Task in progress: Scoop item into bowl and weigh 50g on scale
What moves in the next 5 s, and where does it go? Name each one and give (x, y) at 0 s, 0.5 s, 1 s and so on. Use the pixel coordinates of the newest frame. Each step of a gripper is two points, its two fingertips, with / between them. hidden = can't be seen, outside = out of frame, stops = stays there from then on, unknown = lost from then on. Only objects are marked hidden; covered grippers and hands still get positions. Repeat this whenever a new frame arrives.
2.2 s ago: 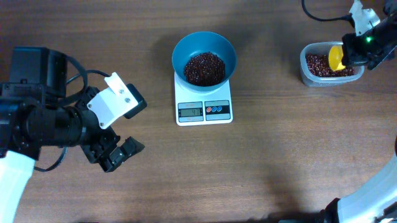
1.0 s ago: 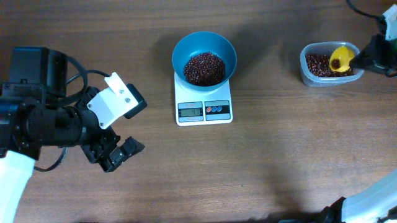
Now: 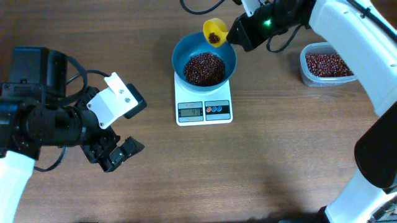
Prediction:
yellow measuring scoop: (226, 35) (215, 40) (213, 40) (213, 40) (214, 40) (215, 39) (234, 40) (284, 46) (334, 52) (340, 66) (317, 86)
robot's right gripper: (228, 39)/(228, 39) (218, 45)/(218, 45) (213, 45)/(213, 45) (217, 47)/(217, 47) (218, 47)/(218, 46) (217, 43)/(217, 43) (218, 44)/(218, 44) (219, 43)/(219, 43) (345, 50)/(345, 50) (347, 48)/(348, 48) (380, 47)/(380, 47)

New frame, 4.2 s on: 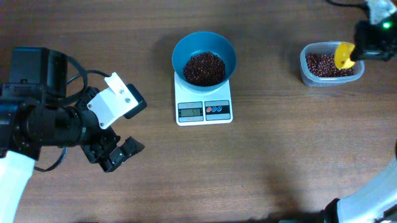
yellow measuring scoop: (354, 55) (331, 74) (308, 94) (298, 123) (299, 131) (299, 134) stops
robot's left gripper: (118, 112)/(142, 147) (118, 112)/(142, 147) (118, 112)/(142, 148) (118, 112)/(142, 147) (118, 112)/(142, 148) (118, 112)/(142, 147) (118, 112)/(143, 147) (118, 112)/(143, 148) (118, 112)/(143, 148) (118, 112)/(143, 148) (95, 97)/(132, 129)
robot's right gripper: (353, 58)/(353, 58) (362, 9)/(363, 9) (303, 81)/(303, 81) (293, 124)/(300, 131) (327, 100)/(358, 123) (354, 43)/(394, 54) (313, 103)/(360, 95) (295, 116)/(338, 106) (295, 112)/(338, 102) stops

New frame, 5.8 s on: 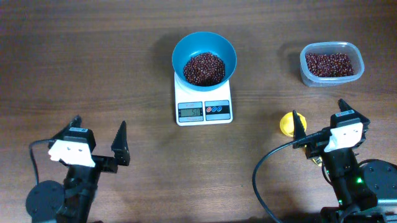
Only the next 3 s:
robot's left gripper: (79, 118)/(122, 122) (87, 117)/(129, 122) stops

